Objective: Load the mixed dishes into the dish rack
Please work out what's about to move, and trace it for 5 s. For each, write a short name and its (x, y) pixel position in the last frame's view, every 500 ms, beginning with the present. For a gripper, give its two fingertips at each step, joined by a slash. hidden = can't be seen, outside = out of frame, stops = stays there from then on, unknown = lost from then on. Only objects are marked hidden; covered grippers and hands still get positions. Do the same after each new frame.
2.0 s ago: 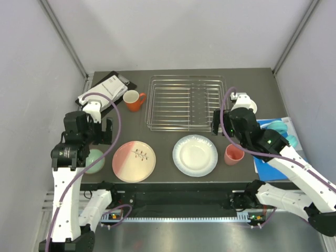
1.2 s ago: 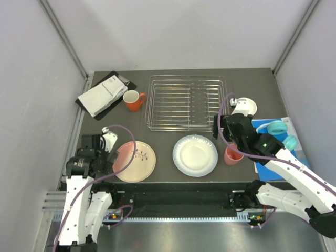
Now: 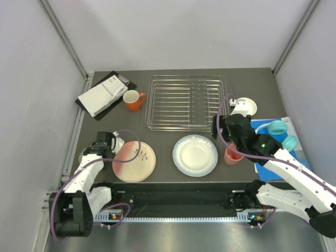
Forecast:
green bowl: (91, 158) hidden (129, 74) (193, 86) (212, 84) (217, 95) stops
robot's left gripper: (99, 165)/(100, 166) (97, 134)/(99, 135) (136, 76)/(138, 76) (202, 81)/(203, 81) (217, 86)/(218, 85) (221, 94)/(222, 94) (217, 91)/(218, 91) (214, 94)/(223, 95) (210, 86)/(221, 87) (161, 65)/(175, 67) (135, 85)/(152, 88)
robot's right gripper: (213, 128)/(233, 128) (214, 128)/(234, 128) (234, 118)/(254, 122) (236, 116)/(256, 122) (232, 116)/(252, 122) (229, 118)/(248, 123) (228, 118)/(248, 123) (229, 119)/(249, 124) (236, 116)/(256, 125) (251, 116)/(265, 129) (247, 107)/(260, 120)

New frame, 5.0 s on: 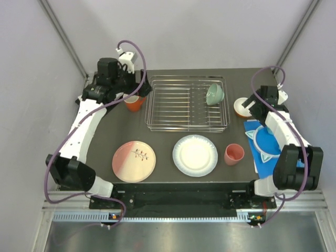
orange and white bowl: (245, 107) (245, 107) (245, 107) (243, 105) (243, 102) hidden hidden hidden (216, 116) stops
robot's left gripper: (135, 85)/(151, 88) (116, 93)/(135, 99) (109, 103)/(128, 109) (106, 117)/(125, 122) (106, 125)/(125, 131) (106, 123)/(125, 129) (104, 122)/(124, 128) (103, 121)/(123, 127) (103, 123)/(122, 129) (115, 121)/(132, 127) (127, 113)/(143, 116)
robot's right gripper: (247, 107)/(260, 120) (246, 105)/(259, 117) (246, 109)/(254, 117) (250, 113)/(250, 114) (243, 93)/(244, 93) (235, 106)/(235, 106) (228, 106)/(228, 106) (223, 110)/(224, 110) (217, 112)/(227, 109) (221, 101)/(238, 102) (221, 109)/(239, 111)

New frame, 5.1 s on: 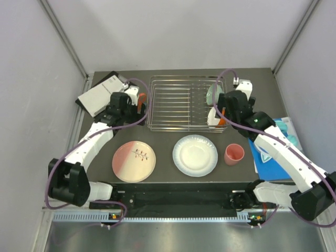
white plate: (195, 155) (195, 155) (195, 155) (195, 155) (195, 155) (195, 156) (194, 156) (191, 155) (188, 157) (187, 163) (191, 143)
robot's left gripper: (129, 114)/(145, 118) (137, 116)/(152, 120) (143, 120)/(158, 126) (144, 111)/(159, 122) (161, 143)/(168, 160) (163, 149)/(169, 166) (167, 150)/(171, 167) (168, 155)/(171, 172) (167, 155)/(171, 172) (181, 133)/(187, 151) (137, 89)/(153, 102)
robot's right gripper: (222, 109)/(240, 112) (222, 113)/(240, 115) (219, 120)/(236, 122) (207, 145)/(223, 144) (203, 149)/(219, 148) (203, 151)/(218, 150) (199, 155)/(213, 155) (197, 149)/(208, 149) (198, 147)/(199, 147) (199, 153)/(200, 153) (202, 138)/(202, 138)

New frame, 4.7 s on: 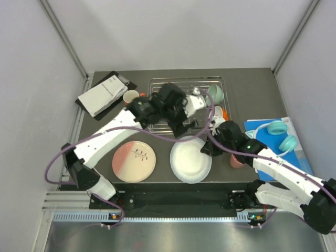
white plate: (191, 160) (192, 134) (197, 88) (198, 88) (197, 89) (196, 90) (196, 92) (196, 92) hidden (192, 104) (192, 104)
robot's left gripper: (179, 113)/(187, 131) (123, 89)/(141, 99) (108, 114)/(125, 116) (107, 119)/(121, 118) (109, 121)/(123, 118) (108, 121)/(122, 118) (107, 120)/(120, 116) (107, 119)/(120, 116) (107, 119)/(120, 115) (106, 117)/(119, 114) (108, 114)/(120, 111)
robot's right gripper: (202, 150)/(202, 150) (201, 126)/(201, 126) (201, 88)/(201, 88) (193, 85)/(193, 84) (194, 84)/(194, 84) (191, 87)/(191, 87) (190, 87)/(190, 86) (192, 88)/(192, 84) (194, 93)/(196, 81) (197, 97)/(202, 81) (196, 103)/(204, 87)

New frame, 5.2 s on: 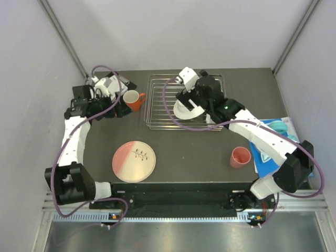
white plate: (192, 104) (192, 104) (192, 104) (192, 104) (192, 104) (190, 102) (187, 99) (187, 97) (192, 96) (193, 93) (194, 91)
robot's left gripper: (120, 111)/(133, 110) (132, 112)/(145, 115) (130, 112)/(145, 116) (130, 112)/(144, 117) (130, 112)/(144, 117) (130, 112)/(144, 117) (129, 113)/(144, 118) (129, 115)/(144, 119) (130, 113)/(145, 117) (137, 113)/(152, 122) (135, 123)/(149, 133)
robot's right gripper: (187, 97)/(202, 83) (188, 108)/(205, 106) (188, 113)/(204, 114) (187, 113)/(202, 117) (188, 111)/(201, 116) (189, 108)/(194, 111) (188, 105)/(189, 106) (189, 101)/(189, 101) (198, 97)/(198, 97) (200, 93)/(200, 93) (200, 90)/(200, 90)

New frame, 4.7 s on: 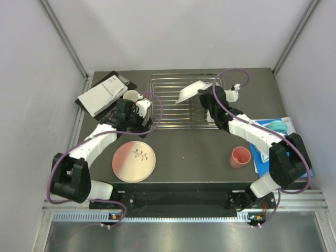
robot's left gripper: (135, 122)/(149, 131) (134, 121)/(148, 131) (129, 104)/(145, 114) (131, 102)/(145, 112) (134, 91)/(148, 102) (140, 92)/(153, 104) (148, 95)/(160, 108) (148, 94)/(160, 107) (139, 94)/(153, 105) (134, 97)/(149, 105) (133, 98)/(149, 105)
robot's right gripper: (200, 91)/(200, 91) (202, 87)/(202, 87) (202, 88)/(202, 88) (206, 90)/(206, 90) (208, 92)/(208, 92) (211, 93)/(212, 96) (211, 89)/(213, 99) (213, 90)/(217, 101) (196, 85)/(213, 75) (185, 111)/(193, 92) (181, 123)/(187, 105)

